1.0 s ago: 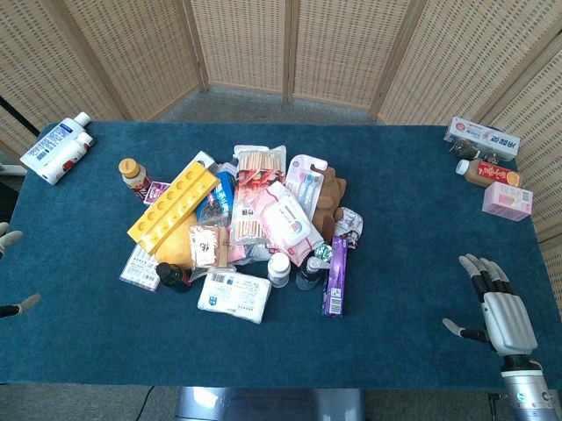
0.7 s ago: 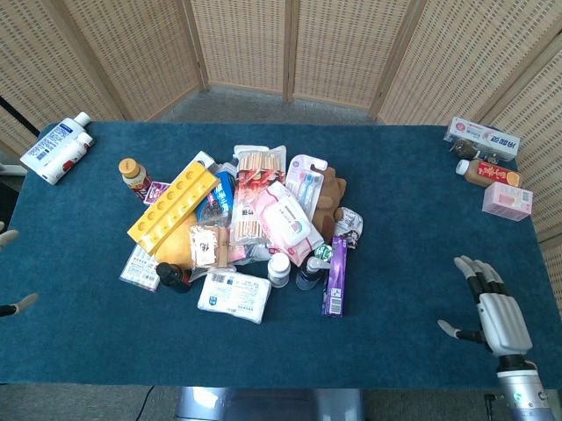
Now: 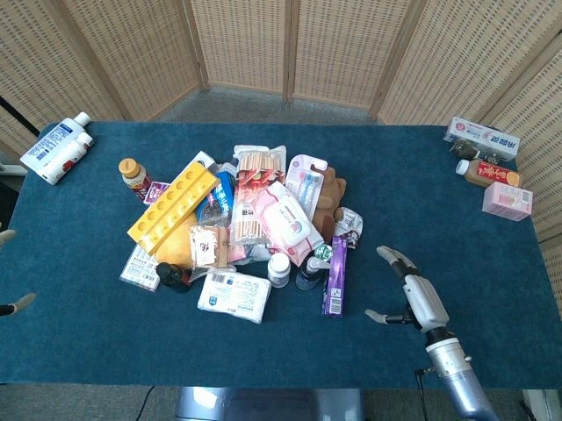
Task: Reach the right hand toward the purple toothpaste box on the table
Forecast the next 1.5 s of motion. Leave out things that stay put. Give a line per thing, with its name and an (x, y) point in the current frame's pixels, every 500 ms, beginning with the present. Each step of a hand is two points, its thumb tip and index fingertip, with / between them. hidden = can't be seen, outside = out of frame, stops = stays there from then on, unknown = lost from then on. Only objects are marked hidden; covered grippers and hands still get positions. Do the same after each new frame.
left hand: (35, 295)/(15, 232) (32, 295)/(11, 232) (25, 294)/(1, 232) (18, 294)/(0, 233)
right hand: (366, 311)/(378, 249) (322, 310)/(332, 246) (298, 303)/(308, 242) (297, 293)/(308, 264)

